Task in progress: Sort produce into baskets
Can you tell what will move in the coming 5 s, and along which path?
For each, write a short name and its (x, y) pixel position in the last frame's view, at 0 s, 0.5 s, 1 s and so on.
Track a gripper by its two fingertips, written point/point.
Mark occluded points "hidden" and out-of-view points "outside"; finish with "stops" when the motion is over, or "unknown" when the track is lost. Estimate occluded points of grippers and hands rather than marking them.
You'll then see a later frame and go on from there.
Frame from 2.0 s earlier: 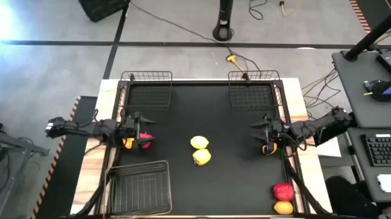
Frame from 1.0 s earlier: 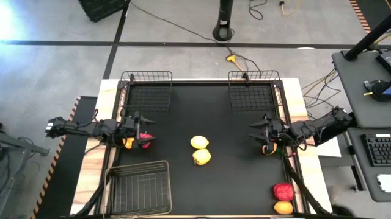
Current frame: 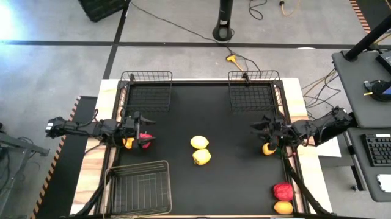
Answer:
yellow bell pepper: (202, 157) (202, 157) (202, 157) (202, 157) (202, 157) (203, 158) (203, 158) (206, 137) (227, 102) (247, 84) (250, 93)
right gripper: (250, 125)/(250, 133) (247, 133)/(247, 135) (235, 142)/(236, 151) (214, 140)/(216, 157) (201, 145)/(204, 163) (202, 148)/(205, 165) (202, 151)/(206, 165) (206, 130)/(207, 144) (229, 96)/(226, 109) (251, 79)/(244, 89) (255, 89)/(246, 95)

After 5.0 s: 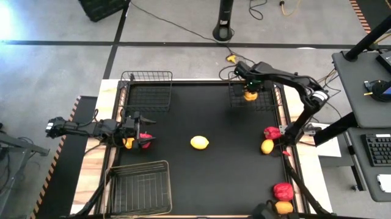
left gripper: (156, 122)/(155, 138) (156, 122)/(155, 138) (156, 122)/(155, 138) (156, 122)/(155, 138) (156, 122)/(155, 138) (156, 122)/(155, 138) (156, 122)/(155, 138) (145, 114)/(143, 130) (143, 115)/(139, 130) (136, 117)/(132, 132) (130, 119)/(127, 135)
right gripper: (255, 89)/(246, 95) (258, 89)/(244, 95) (258, 82)/(243, 90) (245, 114)/(241, 129) (236, 149)/(241, 165) (218, 154)/(224, 170) (206, 151)/(211, 168) (222, 160)/(229, 177) (234, 163)/(243, 180) (238, 164)/(245, 181) (238, 165)/(243, 183)

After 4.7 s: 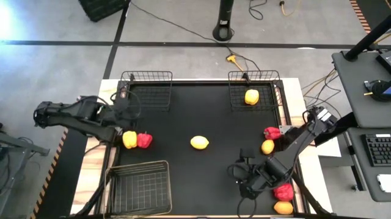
yellow bell pepper: (129, 140) (129, 140) (129, 140) (129, 140) (129, 140) (127, 140) (127, 139) (141, 141) (165, 145) (188, 148) (204, 151)
yellow lemon: (199, 142) (199, 142) (199, 142) (199, 142) (199, 142) (199, 142) (199, 142) (202, 143) (207, 144) (213, 143) (219, 138)
red bell pepper: (144, 141) (144, 141) (144, 141) (145, 140) (145, 140) (145, 140) (145, 141) (157, 139) (178, 136) (195, 134) hidden
left gripper: (129, 116)/(125, 131) (131, 122)/(128, 138) (133, 128)/(130, 145) (133, 130)/(131, 147) (133, 131)/(131, 147) (130, 131)/(130, 148) (128, 132)/(129, 147) (143, 135)/(143, 148) (167, 138)/(166, 152) (191, 142)/(188, 155) (207, 144)/(204, 158)
right gripper: (239, 165)/(246, 182) (236, 165)/(241, 183) (233, 166)/(236, 185) (232, 165)/(235, 184) (232, 165)/(235, 184) (233, 167)/(235, 186) (233, 169)/(235, 188) stops

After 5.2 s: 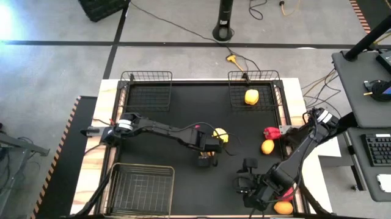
left gripper: (210, 144)/(206, 159) (210, 142)/(205, 161) (198, 141)/(194, 160) (190, 139)/(186, 158) (194, 137)/(191, 155) stops
right gripper: (236, 172)/(237, 192) (233, 168)/(234, 187) (223, 157)/(225, 176) (213, 148)/(216, 166) (206, 144)/(209, 162) (204, 144)/(208, 161) (208, 142)/(210, 160) (210, 142)/(211, 160) (208, 142)/(210, 160) (205, 143)/(208, 161) (203, 145)/(206, 159)

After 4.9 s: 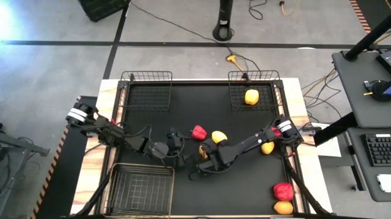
yellow bell pepper: (252, 97) (252, 97) (252, 97) (252, 97) (252, 97) (245, 92) (238, 86) (237, 88) (236, 91) stops
yellow bell pepper: (206, 152) (201, 151) (219, 133) (240, 112) (262, 91) (259, 93) (257, 94) (254, 94) stops
right gripper: (203, 145)/(207, 159) (199, 145)/(203, 158) (218, 127)/(221, 139) (241, 106)/(240, 118) (265, 86)/(260, 97) (262, 87)/(257, 98) (259, 89)/(254, 100) (257, 89)/(251, 99) (255, 89)/(248, 99) (256, 88)/(246, 97) (254, 83)/(243, 94)

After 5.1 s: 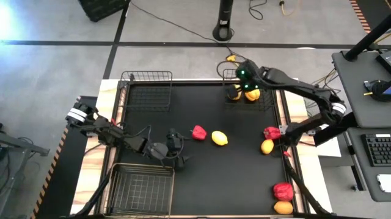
yellow lemon: (219, 138) (219, 138) (219, 138) (219, 138) (220, 139) (220, 137) (221, 133) hidden (145, 83) (145, 84) (143, 86)
left gripper: (194, 139)/(192, 156) (193, 139)/(191, 157) (197, 141)/(194, 160) (213, 140)/(210, 158) (220, 133)/(217, 151) (223, 129)/(220, 145) (223, 127)/(220, 140) (165, 87)/(169, 99) (145, 80)/(153, 88) (140, 81)/(151, 87) (137, 84)/(150, 88)
right gripper: (252, 82)/(242, 94) (227, 117)/(225, 134) (221, 129)/(222, 146) (228, 139)/(232, 156) (242, 142)/(249, 158) (248, 143)/(256, 157) (248, 141)/(256, 156) (249, 139)/(258, 153) (251, 136)/(260, 150) stops

